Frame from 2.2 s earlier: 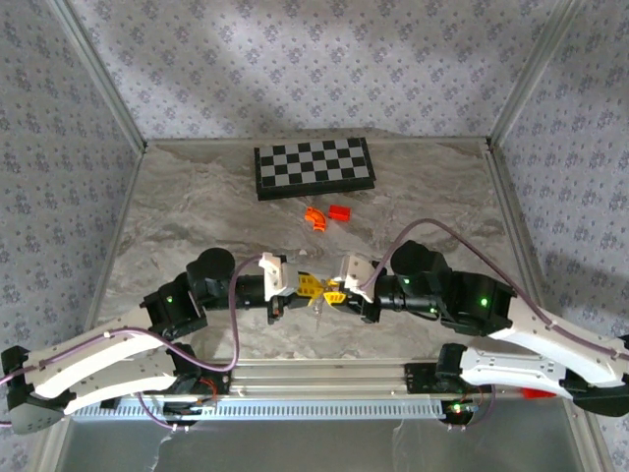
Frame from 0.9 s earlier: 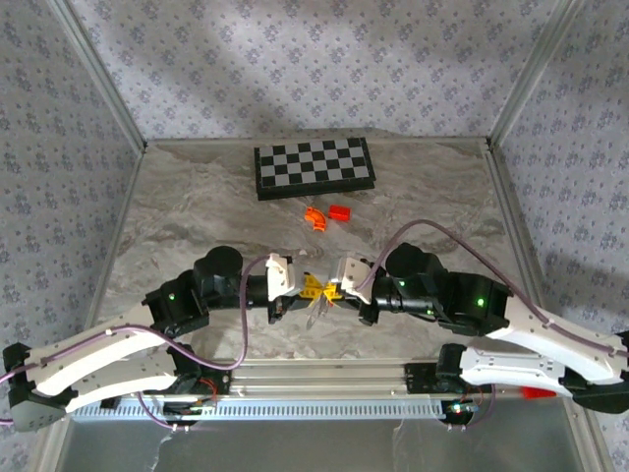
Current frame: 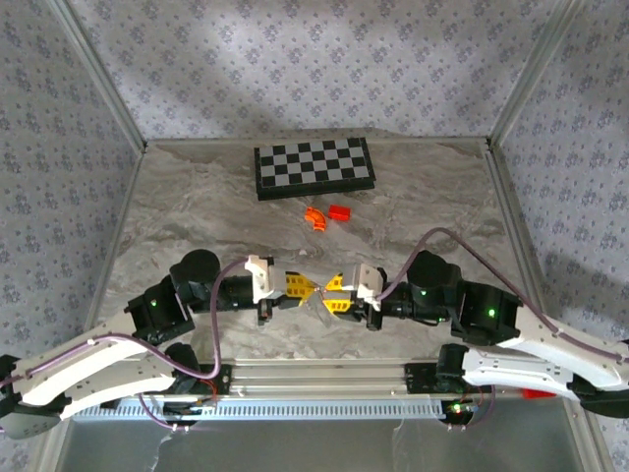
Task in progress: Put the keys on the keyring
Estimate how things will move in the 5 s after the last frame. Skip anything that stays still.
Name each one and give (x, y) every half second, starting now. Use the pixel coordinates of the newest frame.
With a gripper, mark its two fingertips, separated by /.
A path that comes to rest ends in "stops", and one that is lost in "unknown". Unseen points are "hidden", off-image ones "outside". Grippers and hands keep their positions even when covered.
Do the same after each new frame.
metal keyring plate with rings: (321, 303) (318, 309) (317, 315) (318, 317) (314, 305) (314, 309) (314, 313) (314, 317) (315, 317) (312, 309) (311, 310)
robot's right gripper: (325, 302)/(326, 289) (324, 303)/(326, 287) (324, 296)/(325, 291) (324, 294)/(324, 293) (321, 295)/(321, 294) (323, 302)/(325, 288) (324, 301)/(326, 286) (317, 301)/(319, 290) (317, 295)/(317, 295) stops

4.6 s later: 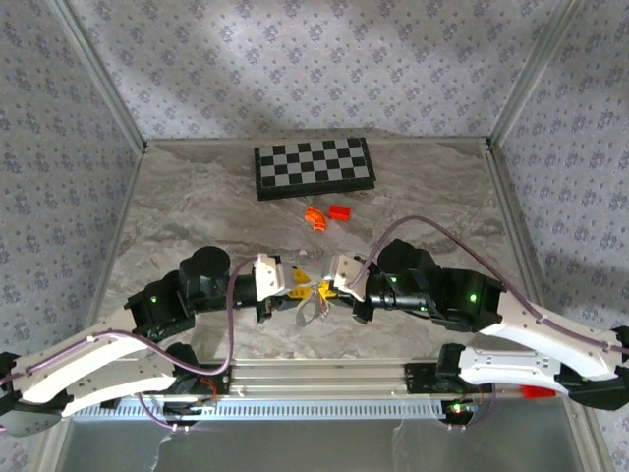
metal keyring plate with rings: (312, 307) (311, 311) (311, 314) (315, 316) (319, 318) (318, 316) stops
robot's left gripper: (309, 280)/(310, 288) (313, 285)/(314, 291) (314, 286)/(314, 290) stops
robot's right gripper: (321, 289)/(321, 289) (319, 293)/(319, 293) (319, 293)/(319, 293) (316, 293)/(317, 289) (318, 298)/(320, 288) (320, 303)/(321, 292) (320, 305)/(321, 292) (319, 311)/(321, 292) (313, 307)/(315, 296) (314, 300)/(315, 299) (318, 298)/(318, 297)

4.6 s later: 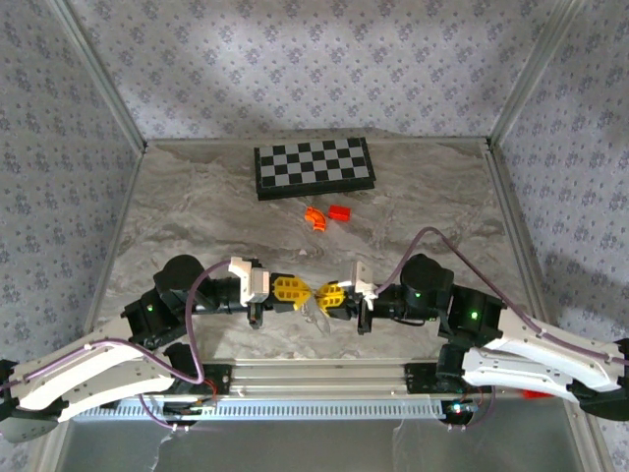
metal keyring plate with rings: (316, 313) (315, 313) (315, 314) (314, 315) (335, 286) (355, 256) (371, 236) (379, 221) (371, 222) (371, 230) (371, 239)
key with red head: (318, 297) (319, 297) (320, 297) (321, 297) (343, 273) (365, 249) (379, 229) (382, 217) (377, 214) (379, 235) (381, 255)
robot's left gripper: (310, 290)/(310, 290) (313, 289)/(313, 289) (314, 292)/(314, 292) (315, 294)/(315, 294) (310, 276)/(314, 295) (295, 256)/(314, 294) (295, 254)/(318, 289) (304, 250)/(327, 285) stops
robot's right gripper: (315, 300)/(315, 299) (319, 297)/(319, 296) (323, 294)/(323, 293) (323, 295)/(323, 295) (327, 284)/(327, 284) (360, 235)/(360, 234) (377, 216)/(377, 216) (380, 203)/(381, 203) (376, 205)/(376, 205) (379, 223)/(379, 223) (381, 242)/(382, 242)

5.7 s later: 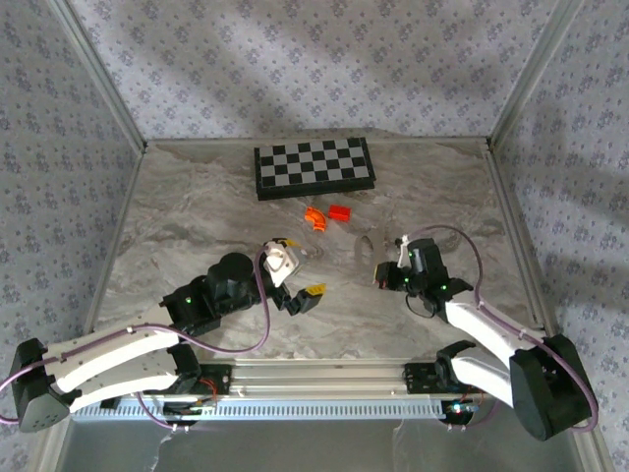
key with red head: (380, 283) (379, 297) (381, 303) (381, 306) hidden hidden (385, 304) stops
robot's left gripper: (300, 249)/(323, 283) (301, 250)/(324, 283) (302, 250)/(326, 282) (303, 252)/(326, 283) (300, 252)/(323, 283) (281, 243)/(310, 269) (238, 230)/(275, 243) (189, 239)/(230, 238) (165, 248)/(204, 241) (160, 253)/(197, 244) (159, 251)/(195, 241)
robot's right gripper: (377, 271)/(377, 271) (377, 288)/(377, 288) (379, 293)/(379, 293) (381, 297)/(382, 297) (381, 299)/(391, 301) (380, 287)/(400, 290) (383, 271)/(417, 272) (413, 247)/(451, 252) (430, 247)/(467, 255) stops

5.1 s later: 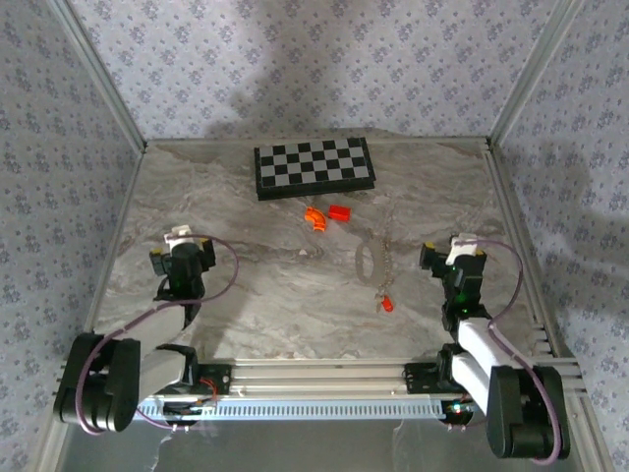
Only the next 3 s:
robot's left gripper: (162, 250)/(197, 241) (164, 238)/(199, 229) (164, 235)/(198, 227) (167, 231)/(201, 224) stops
robot's right gripper: (432, 244)/(468, 249) (432, 234)/(467, 240) (428, 230)/(462, 235) (427, 221)/(461, 226) stops

